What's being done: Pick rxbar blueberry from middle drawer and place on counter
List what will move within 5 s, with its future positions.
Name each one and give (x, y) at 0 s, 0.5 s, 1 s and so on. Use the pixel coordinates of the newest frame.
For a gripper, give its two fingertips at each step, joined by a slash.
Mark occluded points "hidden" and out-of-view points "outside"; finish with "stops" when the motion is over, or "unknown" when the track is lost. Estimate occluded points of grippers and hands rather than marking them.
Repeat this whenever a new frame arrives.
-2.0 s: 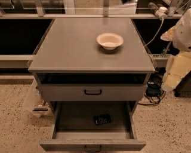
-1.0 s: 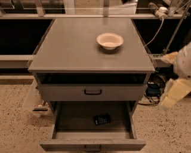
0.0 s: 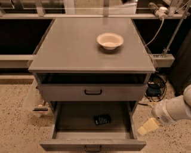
robot gripper with yellow fingers: (138, 133)/(149, 104) (132, 133)/(147, 107) (125, 130)/(141, 105) (120, 126)/(135, 104) (117, 127)/(132, 105) (108, 125)/(123, 104) (103, 125)/(117, 104) (101, 126)/(115, 106) (101, 127)/(115, 107) (98, 128)/(112, 108) (98, 127)/(110, 109)

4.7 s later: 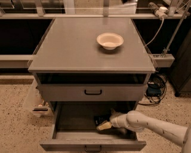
dark blue rxbar snack bar: (102, 120) (103, 119) (103, 118) (104, 117) (104, 117) (104, 117) (107, 118) (112, 119) (115, 117) (118, 114) (114, 108)
robot gripper with yellow fingers: (98, 128)/(111, 109) (98, 126)/(110, 110) (99, 123)/(108, 111) (100, 120)/(105, 112) (100, 120)/(104, 113) (100, 120)/(104, 113) (103, 121)/(108, 114) (108, 121)/(113, 115) (111, 120)/(117, 113) (113, 117)/(119, 110) (109, 111)/(116, 102)

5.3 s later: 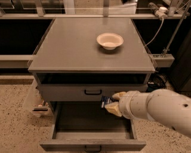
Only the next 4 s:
dark blue rxbar snack bar: (111, 103) (112, 98) (113, 95) (115, 74) (118, 55) (120, 56) (121, 57) (124, 61) (126, 65)
robot gripper with yellow fingers: (105, 106)/(113, 96) (106, 102)/(114, 92) (107, 99)/(114, 88) (111, 78)/(117, 67) (115, 58)/(120, 47) (117, 54)/(120, 47) (119, 51)/(121, 48) (117, 60)/(127, 39) (116, 68)/(133, 30)

